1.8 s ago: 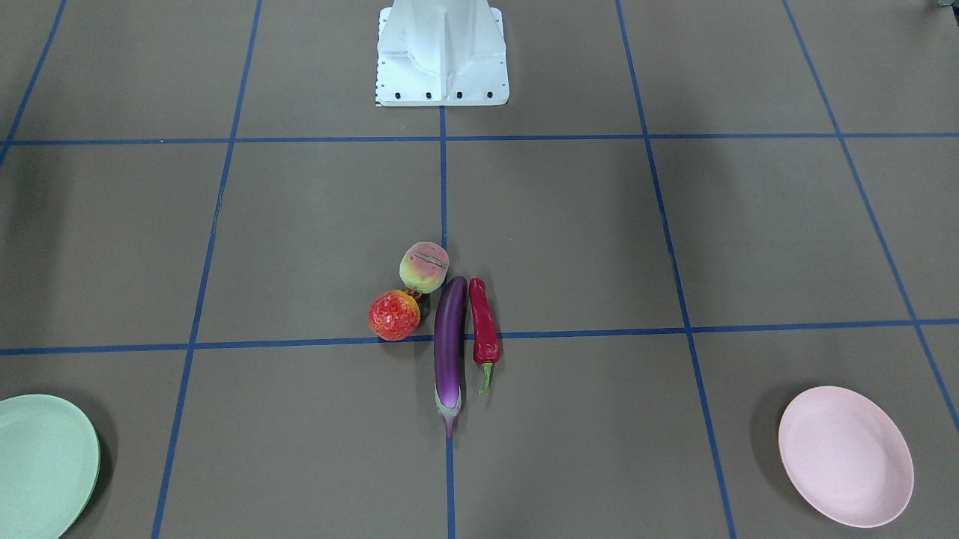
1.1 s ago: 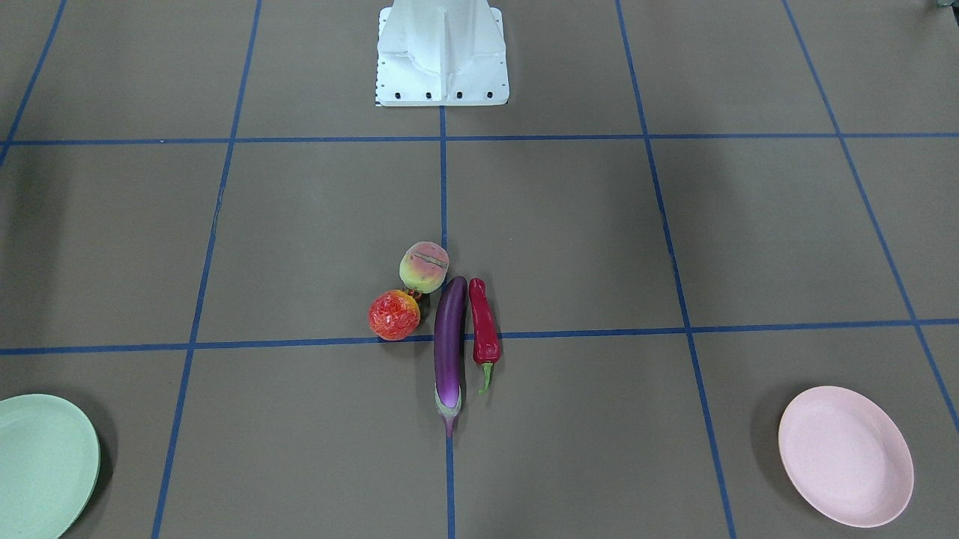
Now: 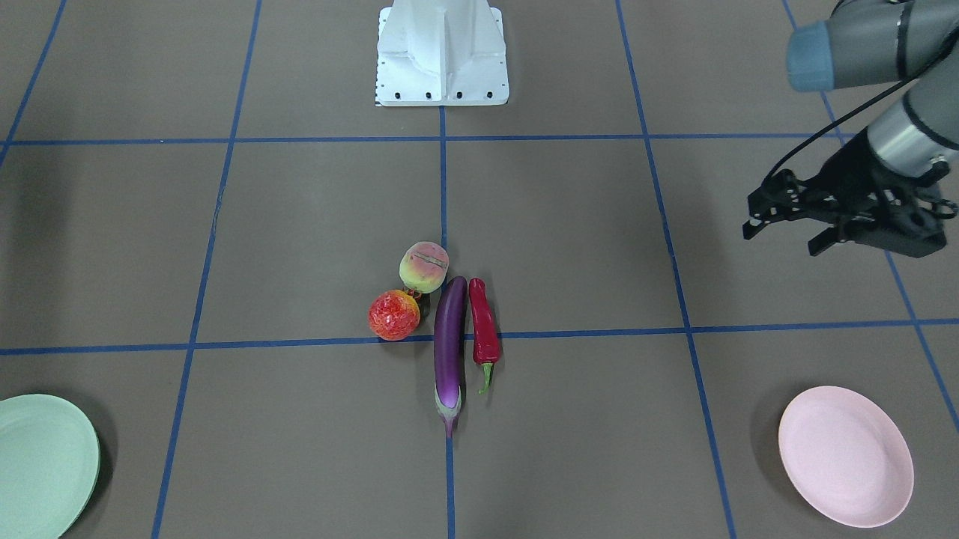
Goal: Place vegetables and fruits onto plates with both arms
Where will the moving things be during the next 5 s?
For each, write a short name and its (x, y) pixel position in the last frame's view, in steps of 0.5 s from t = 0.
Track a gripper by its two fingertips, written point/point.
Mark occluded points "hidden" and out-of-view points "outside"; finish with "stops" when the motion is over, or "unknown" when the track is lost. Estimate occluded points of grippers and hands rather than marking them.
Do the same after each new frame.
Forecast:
red chili pepper: (484, 328) (484, 328) (484, 328) (484, 328) (484, 328) (484, 328) (484, 328) (533, 357) (599, 372) (672, 378) (772, 396)
robot's left gripper: (809, 253)/(748, 237) (641, 281)/(581, 279) (547, 311)/(490, 314) (509, 323)/(462, 328) (503, 326)/(467, 330) (499, 324)/(469, 327) (489, 318)/(468, 319) (519, 338)/(503, 341) (609, 363)/(591, 367) (655, 347)/(638, 351) (754, 359)/(736, 363)
robot's right gripper: outside outside outside outside outside outside outside (12, 281)/outside (176, 288)/(115, 295) (319, 288)/(258, 290) (398, 313)/(339, 312)

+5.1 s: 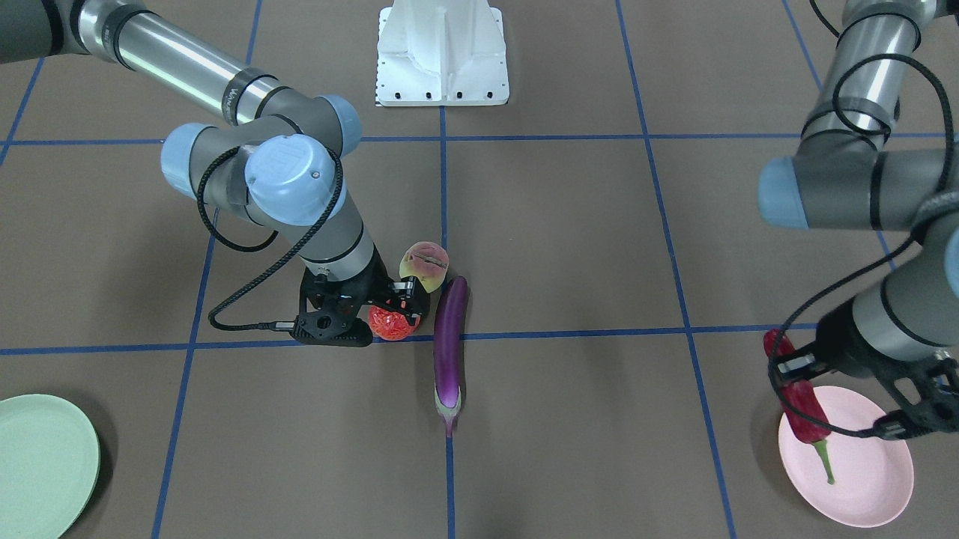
red chili pepper: (800, 401) (858, 436) (889, 454) (894, 457) (879, 459) stops
red pomegranate: (394, 314) (394, 314) (394, 314) (393, 315) (376, 331) (329, 357) (258, 391) (153, 431) (47, 472) hidden hidden
robot's left gripper: (790, 377)/(772, 382) (867, 429)/(849, 434) (880, 437)/(862, 442) (886, 440)/(868, 445) (880, 442)/(861, 448) (873, 444)/(855, 449) (895, 451)/(855, 460) (880, 460)/(811, 473) (666, 410)/(598, 424) (518, 354)/(456, 359) (494, 349)/(436, 350)
robot's right gripper: (411, 319)/(353, 316) (427, 317)/(371, 313) (422, 315)/(368, 310) (418, 314)/(368, 309) (407, 324)/(360, 318) (369, 352)/(318, 344) (290, 389)/(233, 382) (147, 431)/(77, 432) (47, 478)/outside outside outside

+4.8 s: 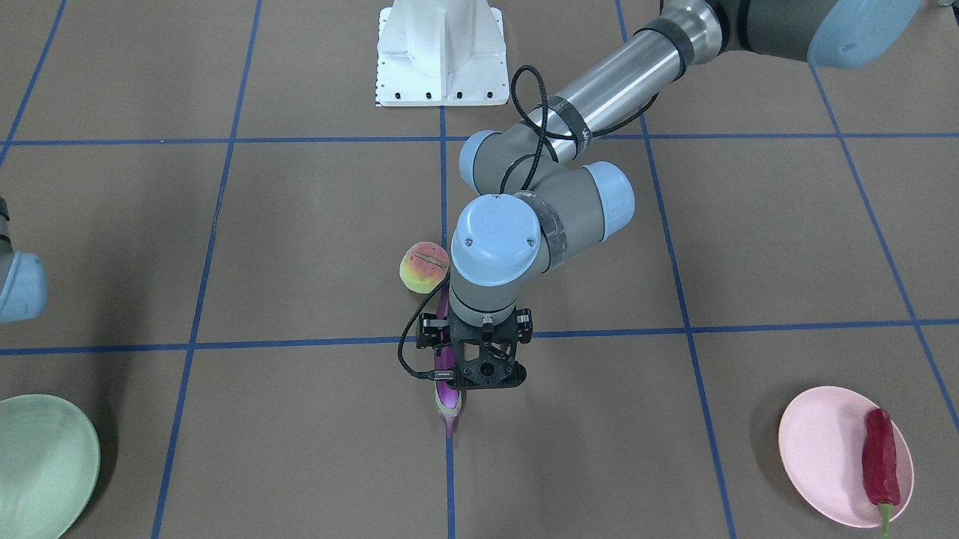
purple eggplant: (450, 350) (450, 350) (450, 350) (450, 350) (450, 350) (451, 353) (513, 376) (584, 403) (656, 430) (769, 471) (833, 494)
robot's left gripper: (499, 349)/(440, 351) (489, 350)/(433, 350) (476, 343)/(420, 343) (471, 342)/(423, 343) (461, 344)/(429, 344) (456, 345)/(433, 346) (473, 365)/(450, 367) (527, 380)/(501, 385) (649, 411)/(620, 418) (789, 464)/(759, 472) (890, 512)/(858, 521)
robot's right gripper: outside outside outside outside outside outside (19, 475)/outside (155, 422)/(80, 426) (313, 356)/(250, 354) (394, 313)/(337, 308) (431, 286)/(377, 281)

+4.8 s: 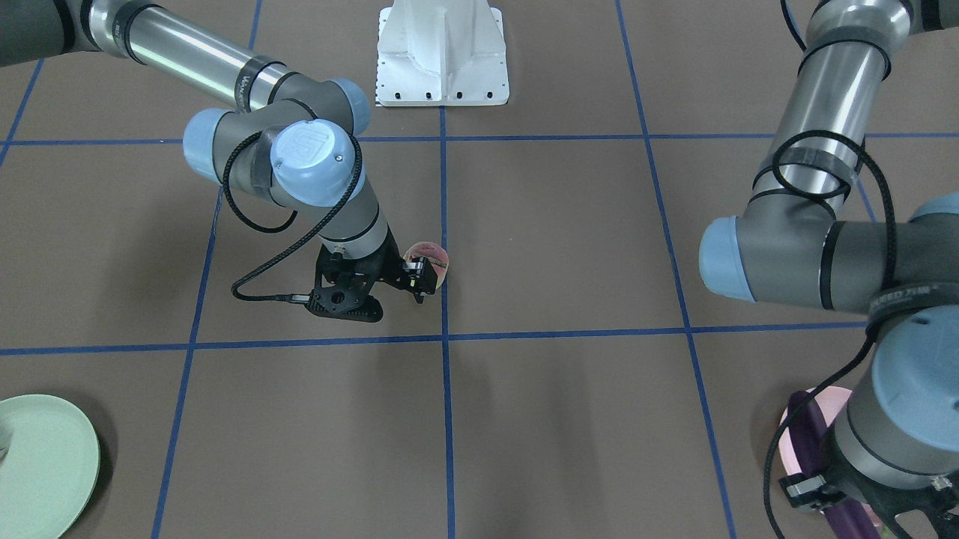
purple eggplant: (833, 494) hidden hidden hidden hidden hidden hidden (857, 485) stops
yellow-pink peach: (424, 266) (424, 266) (424, 266) (420, 272) (415, 279) (410, 286) (399, 298) (340, 329) (209, 390) (78, 468) (12, 508)
robot's left gripper: (849, 493)/(817, 502) (937, 531)/outside outside outside (922, 534)/outside (893, 512)/(865, 518) (896, 497)/(866, 499) (927, 509)/(850, 508) (936, 513)/(848, 508) (917, 493)/(824, 487) (887, 394)/(802, 387)
robot's right gripper: (420, 296)/(365, 291) (442, 276)/(389, 270) (447, 270)/(396, 263) (447, 270)/(404, 263) (445, 275)/(401, 269) (434, 288)/(388, 281) (428, 298)/(380, 291) (404, 319)/(355, 310) (284, 381)/(225, 374) (113, 476)/(40, 477) (18, 508)/outside

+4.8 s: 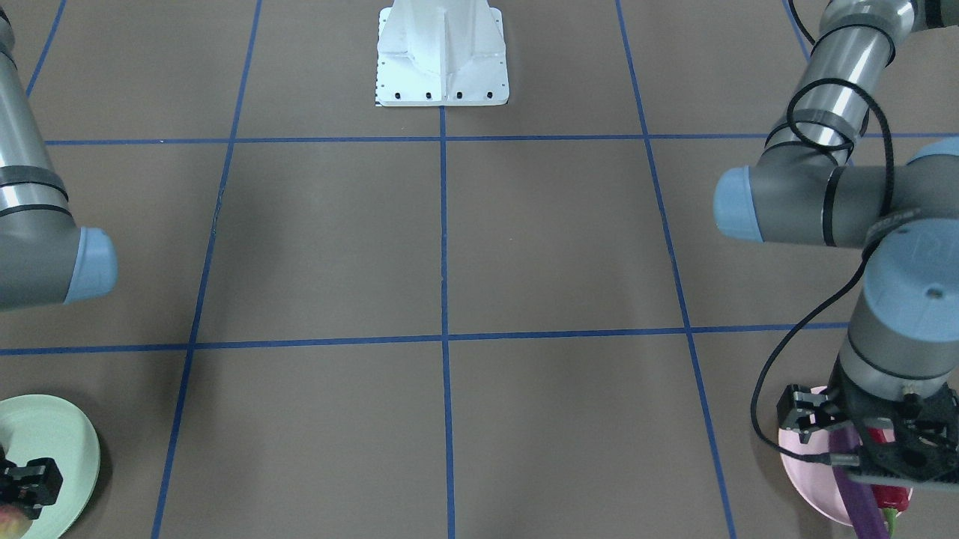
yellow-pink peach: (6, 518) (20, 495) (35, 472) (49, 451) (59, 456) stops
robot's left gripper: (896, 447)/(807, 440) (884, 340)/(803, 333) (910, 288)/(826, 281) outside/(871, 255) outside/(952, 213) outside outside outside outside outside outside
robot's right gripper: (45, 509)/outside (27, 485)/outside (60, 460)/outside (60, 448)/outside (3, 361)/outside outside outside outside outside stops

